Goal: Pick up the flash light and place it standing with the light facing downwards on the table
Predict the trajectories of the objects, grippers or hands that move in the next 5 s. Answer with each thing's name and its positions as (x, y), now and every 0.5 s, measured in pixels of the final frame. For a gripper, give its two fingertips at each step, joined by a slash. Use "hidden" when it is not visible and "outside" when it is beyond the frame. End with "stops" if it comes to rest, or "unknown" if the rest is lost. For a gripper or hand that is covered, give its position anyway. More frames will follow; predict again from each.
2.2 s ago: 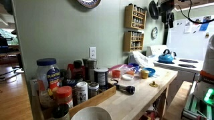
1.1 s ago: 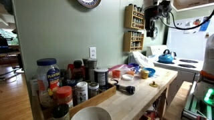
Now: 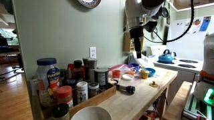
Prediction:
black flashlight: (126, 89) (126, 89) (126, 89) (126, 89) (126, 89) (126, 89) (126, 89) (127, 87) (128, 84) (128, 83) (127, 83)
gripper: (139, 57)/(139, 59) (131, 69)/(130, 75) (130, 69)/(129, 74) (124, 73)/(122, 78) (121, 79)/(119, 83) (118, 79)/(116, 85) (116, 81)/(115, 86) (116, 84)/(115, 88) (115, 85)/(115, 86) (114, 82)/(114, 83) (113, 78)/(113, 78)

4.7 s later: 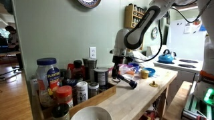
black flashlight: (128, 82) (126, 84) (125, 83) (126, 84) (126, 84) (126, 84) (124, 81) (122, 79) (121, 77) (120, 76) (118, 74)
gripper: (114, 80)/(114, 80) (113, 75)/(113, 75) (115, 74)/(115, 74) (119, 78)/(118, 80) (118, 81)/(118, 85) (118, 85)/(118, 86) (116, 82)/(116, 83) (112, 78)/(112, 78) (112, 75)/(113, 75) (113, 75)/(113, 75) (109, 71)/(110, 71)

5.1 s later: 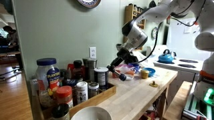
black flashlight: (117, 74) (117, 74) (117, 75) (116, 76) (114, 77) stops
gripper: (109, 71)/(110, 71) (110, 70)/(112, 70) (110, 70)/(113, 70) (109, 70)/(112, 70) (109, 70)/(111, 71) (108, 71)/(111, 72) (108, 71)/(111, 72) (106, 70)/(114, 72) (107, 67)/(116, 69) (110, 61)/(117, 60) (114, 63)/(120, 61)

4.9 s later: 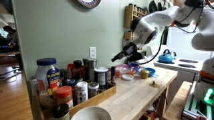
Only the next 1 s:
gripper: (112, 61)/(118, 59) (119, 67)/(124, 65) (123, 68)/(127, 66)

